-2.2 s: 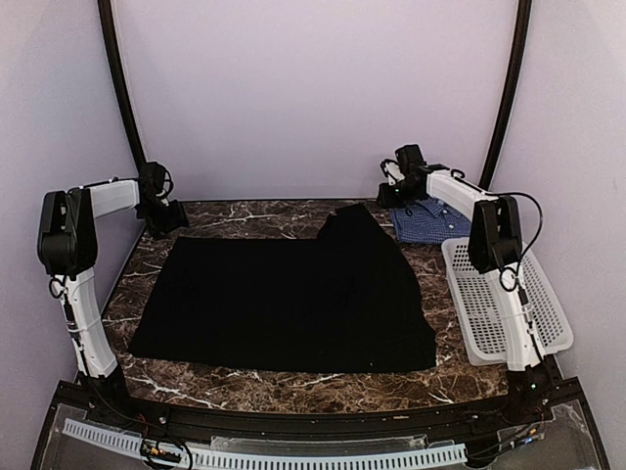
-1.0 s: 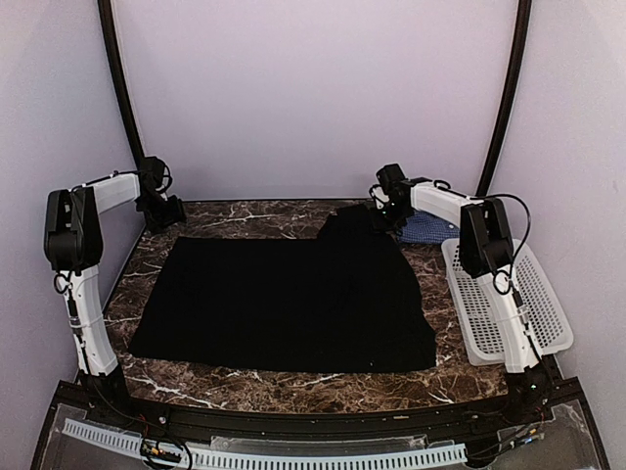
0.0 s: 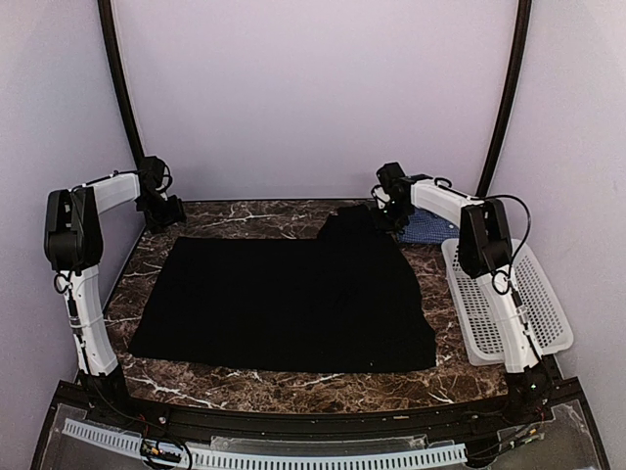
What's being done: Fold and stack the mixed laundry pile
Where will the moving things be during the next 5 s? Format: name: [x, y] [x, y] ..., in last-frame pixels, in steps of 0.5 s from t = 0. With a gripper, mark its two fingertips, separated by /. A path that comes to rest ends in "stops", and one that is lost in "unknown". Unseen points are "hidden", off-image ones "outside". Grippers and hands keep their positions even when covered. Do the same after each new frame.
robot's left gripper: [166, 231]/[185, 222] [164, 231]/[182, 222] [157, 231]/[172, 224] [166, 243]/[179, 239] [172, 240]/[182, 237] [178, 237]/[187, 235] [181, 236]/[188, 235] [180, 236]/[187, 235] stops
robot's right gripper: [375, 231]/[384, 229] [373, 230]/[373, 230] [374, 226]/[375, 226] [377, 225]/[377, 225] [379, 224]/[380, 224] [380, 216]/[380, 216] stops

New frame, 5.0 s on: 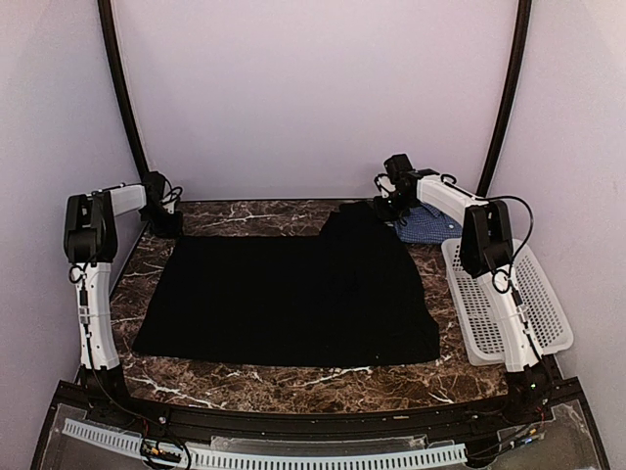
black t-shirt: [293, 295] [293, 295] [293, 295] [293, 295] [293, 295] [293, 296] [291, 300] [289, 305] [287, 308] [286, 310] [285, 315]
robot's left gripper: [179, 240]/[185, 239] [179, 241]/[184, 239] [180, 241]/[186, 239] [181, 241]/[188, 240] [185, 240]/[186, 240] [184, 244]/[184, 244] [173, 247]/[174, 247] [159, 253]/[160, 253] [149, 254]/[150, 254] [146, 249]/[146, 249] [146, 264]/[147, 264]
robot's right gripper: [379, 218]/[380, 218] [379, 218]/[380, 218] [379, 218]/[380, 218] [379, 219]/[379, 219] [378, 220]/[378, 220] [381, 205]/[381, 205] [380, 214]/[380, 214] [385, 221]/[385, 221] [390, 237]/[391, 237] [394, 235]/[394, 235] [391, 281]/[391, 281]

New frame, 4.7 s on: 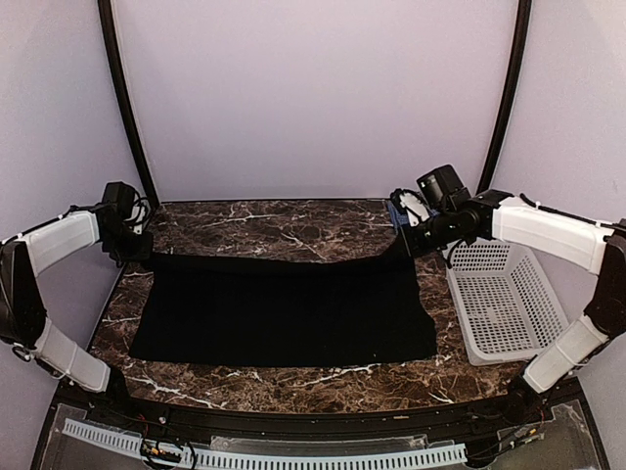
robot's left gripper: [144, 255]/[145, 255] [155, 278]/[156, 278] [151, 285]/[151, 285] [142, 277]/[155, 282] [155, 254]/[169, 257] [165, 281]/[176, 283] [165, 233]/[180, 235] [177, 224]/[192, 224] stops
robot's right gripper: [392, 251]/[392, 250] [389, 291]/[389, 291] [388, 301]/[388, 301] [386, 309]/[398, 304] [368, 268]/[384, 263] [352, 287]/[363, 284] [385, 268]/[397, 266] [376, 262]/[387, 260] [375, 272]/[385, 270] [372, 275]/[383, 273] [373, 280]/[373, 280]

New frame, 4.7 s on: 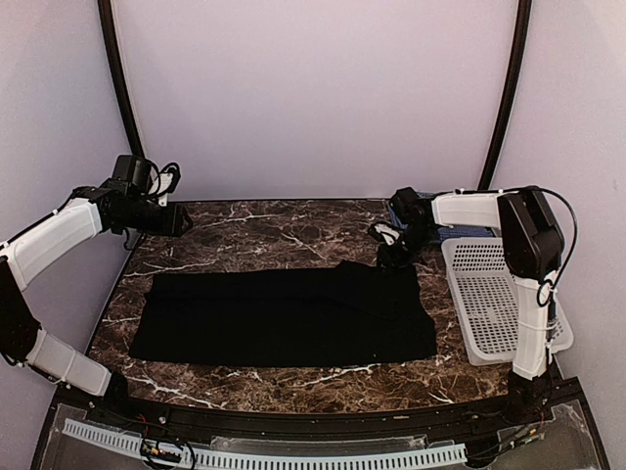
black t-shirt: [285, 317] [285, 317] [285, 317] [285, 318] [286, 319] [286, 319] [286, 320] [291, 323] stops
robot's left gripper: [178, 224]/[193, 225] [175, 223]/[190, 224] [166, 235]/[183, 235] [161, 249]/[177, 251] [170, 274]/[184, 277] [172, 294]/[184, 297] [170, 275]/[184, 279] [173, 291]/[184, 296] [161, 283]/[173, 285] [156, 274]/[168, 271] [163, 281]/[176, 277]
robot's right gripper: [375, 277]/[382, 276] [367, 272]/[367, 272] [344, 335]/[344, 334] [349, 349]/[352, 346] [334, 336]/[343, 327] [280, 277]/[288, 273] [296, 311]/[300, 308] [303, 320]/[308, 317] [330, 310]/[336, 306] [365, 311]/[372, 308] [370, 315]/[377, 312]

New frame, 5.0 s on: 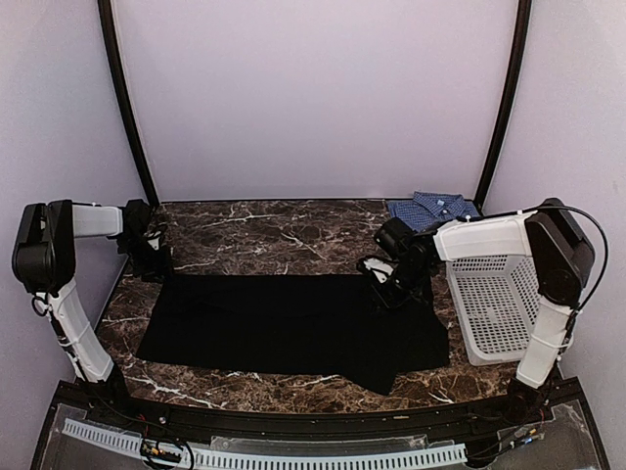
black t-shirt: [295, 324] [295, 324] [296, 324] [296, 323] [296, 323] [296, 321] [292, 313] [290, 305] stops
robot's left gripper: [163, 281]/[176, 277] [170, 278]/[171, 277] [160, 262]/[167, 261] [160, 273]/[170, 270] [166, 280]/[174, 278] [168, 277]/[168, 277] [161, 261]/[161, 261] [157, 230]/[174, 227] [313, 284]/[321, 298] [369, 347]/[371, 360] [376, 361]/[378, 375]
robot's right gripper: [370, 315]/[377, 312] [373, 317]/[380, 314] [378, 313]/[385, 310] [378, 310]/[385, 307] [378, 310]/[386, 307] [379, 308]/[386, 305] [373, 295]/[380, 293] [374, 267]/[388, 263] [403, 242]/[415, 242] [417, 245]/[429, 246] [422, 249]/[434, 250]

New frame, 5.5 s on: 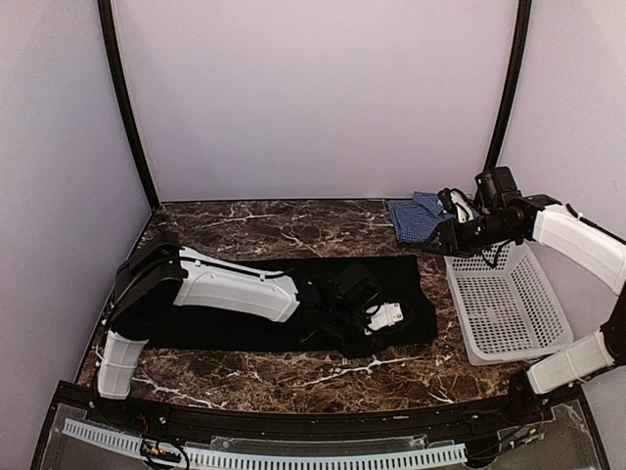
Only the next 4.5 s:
black t-shirt: [289, 304] [289, 303] [289, 303] [289, 303] [251, 285] [227, 275] stops
robot's left gripper: [379, 345]/[379, 345] [351, 292]/[352, 292] [332, 265]/[342, 274] [290, 271]/[300, 273] [238, 258]/[243, 256] [191, 239]/[202, 236] [169, 273]/[176, 274] [175, 271]/[182, 273] [188, 295]/[191, 297] [206, 314]/[207, 315]
robot's right gripper: [422, 248]/[434, 250] [421, 252]/[433, 254] [414, 265]/[425, 267] [382, 310]/[393, 309] [369, 291]/[382, 290] [336, 270]/[346, 270] [319, 260]/[324, 260] [334, 253]/[335, 253] [346, 240]/[349, 240] [347, 204]/[352, 205]

